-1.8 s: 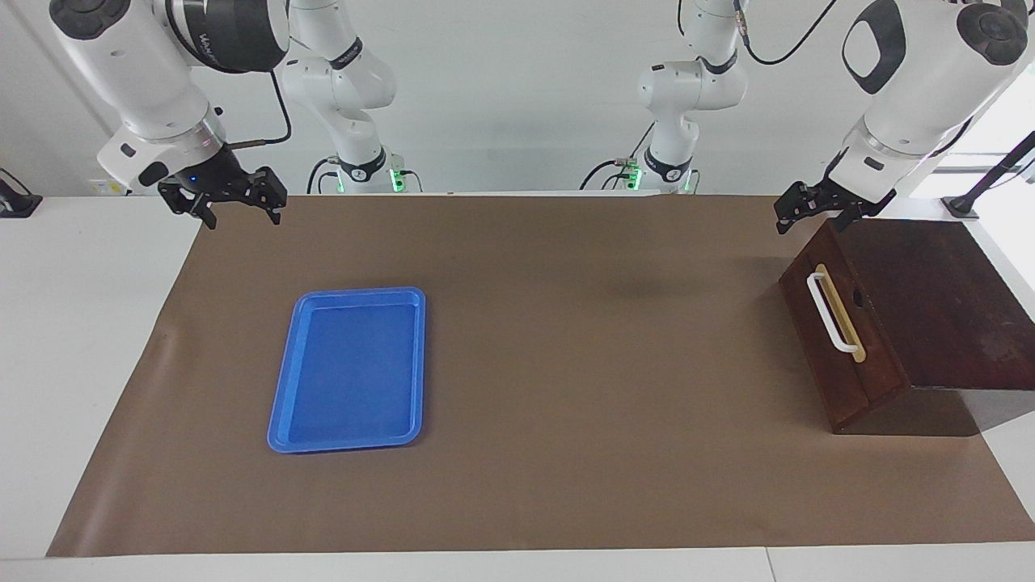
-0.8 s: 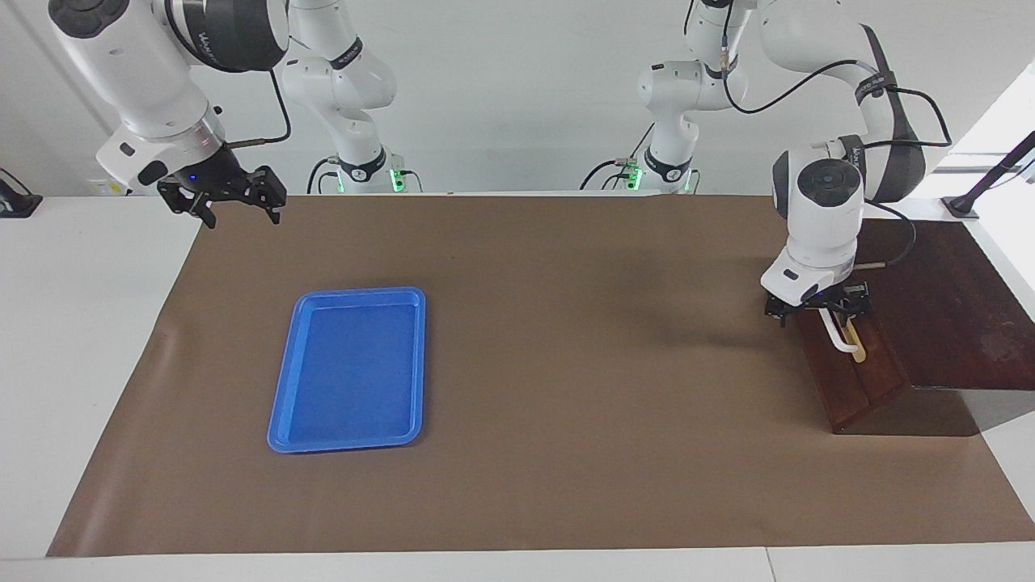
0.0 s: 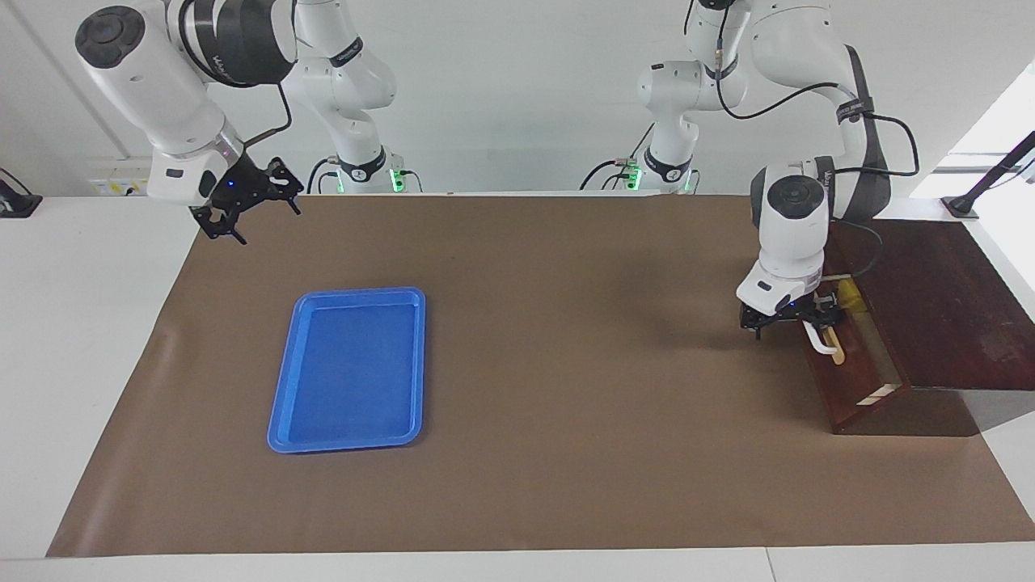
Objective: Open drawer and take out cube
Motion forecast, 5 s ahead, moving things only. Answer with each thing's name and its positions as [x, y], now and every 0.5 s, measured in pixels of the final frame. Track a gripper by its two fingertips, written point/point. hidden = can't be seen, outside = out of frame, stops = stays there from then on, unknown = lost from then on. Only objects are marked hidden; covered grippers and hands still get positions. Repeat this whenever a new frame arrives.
yellow cube: [851, 294] [791, 294] [778, 293] [778, 293] [778, 295] [778, 294] [778, 294] [779, 295] [753, 285] [697, 270] [622, 262]
wooden drawer with white handle: [878, 320] [819, 320] [804, 320] stops
robot's left gripper: [760, 336]/[812, 334] [696, 341]/[745, 336] [686, 335]/[735, 329] [728, 305]/[778, 290] [801, 293]/[824, 258] [804, 300]/[796, 260] [798, 309]/[782, 270] [798, 307]/[786, 283] [824, 281]/[810, 257] [706, 282]/[694, 259] [637, 271]/[628, 249]
robot's right gripper: [247, 241]/[296, 213] [304, 249]/[333, 208] [375, 262]/[383, 218] [440, 263]/[432, 223] [492, 252]/[479, 216] [522, 256]/[512, 219] [556, 256]/[547, 220] [570, 264]/[562, 227] [574, 265]/[566, 227] stops

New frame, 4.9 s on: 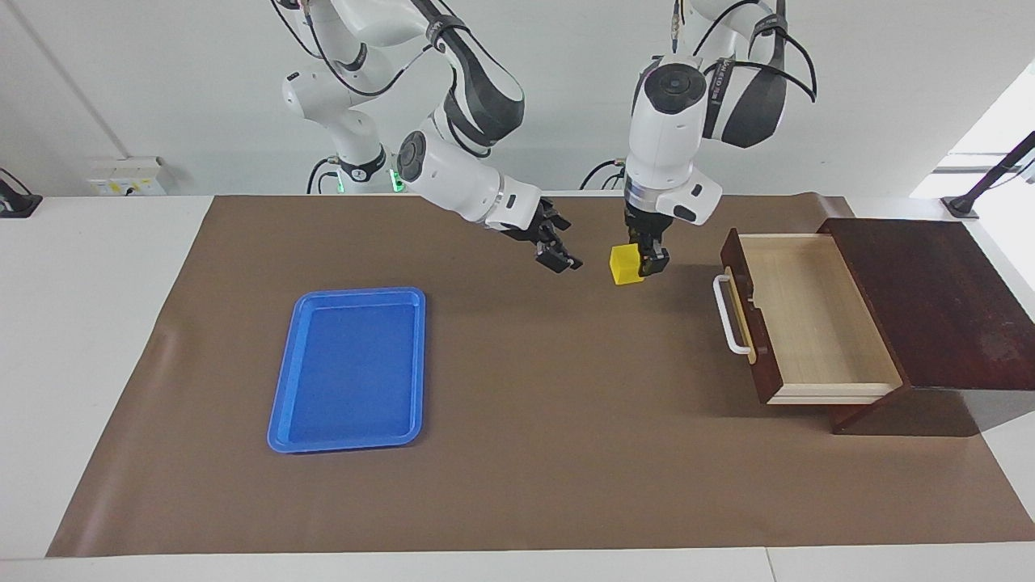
yellow cube: [627, 264] [598, 255] [591, 253] [590, 252] [589, 252] [589, 252] [564, 259] [512, 272] [435, 303] [376, 322] [359, 347]
wooden drawer with white handle: [804, 320] [804, 320] [804, 320] [804, 320] [804, 320] [804, 320] [804, 320] [804, 320] [808, 320] [850, 320] [891, 320]
robot's left gripper: [645, 274]/[636, 251] [618, 265]/[609, 243] [608, 264]/[599, 243] [609, 264]/[600, 243] [608, 264]/[599, 242] [616, 268]/[602, 235] [666, 278]/[648, 240] [724, 319]/[710, 281] [760, 322]/[746, 284] [833, 321]/[812, 283] [858, 317]/[839, 279]
robot's right gripper: [580, 265]/[569, 229] [590, 272]/[576, 239] [597, 278]/[582, 244] [598, 273]/[590, 252] [597, 273]/[589, 251] [595, 273]/[587, 251] [579, 274]/[571, 251] [497, 303]/[492, 279] [412, 334]/[412, 309] [361, 354]/[364, 331] [360, 369]/[362, 346]

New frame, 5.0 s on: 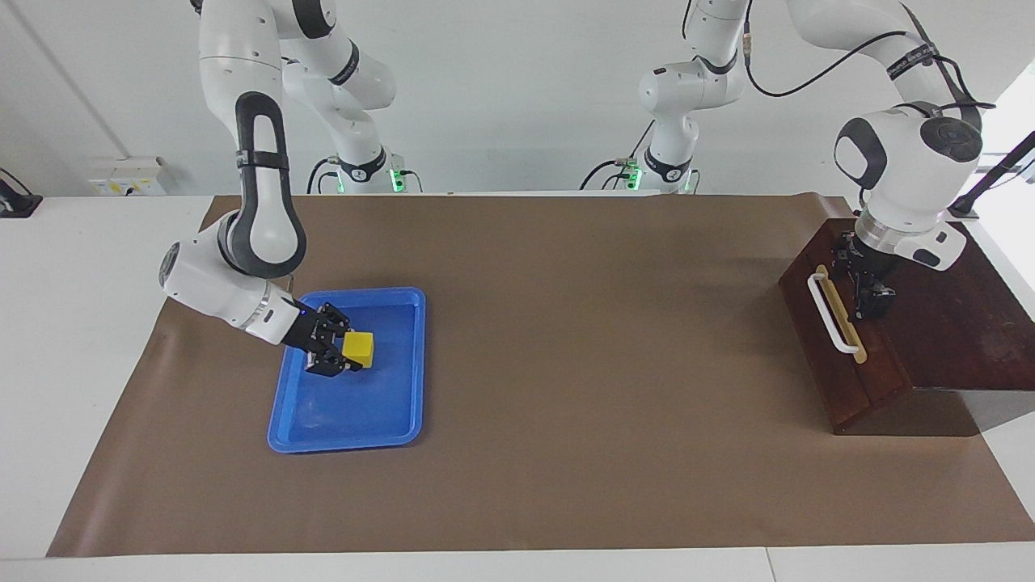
yellow cube: [357, 349] [369, 360] [374, 366] stops
robot's left gripper: [858, 317]/[839, 279] [852, 292]/[857, 253] [792, 239]/[836, 222] [782, 222]/[832, 215] [770, 222]/[821, 217] stops
robot's right gripper: [361, 369]/[363, 346] [372, 380]/[375, 357] [379, 389]/[382, 366] [377, 392]/[382, 364] [369, 388]/[375, 349] [361, 359]/[372, 316] [338, 311]/[356, 264] [292, 236]/[330, 194] [240, 202]/[298, 188] [239, 208]/[296, 208] [235, 212]/[294, 212]

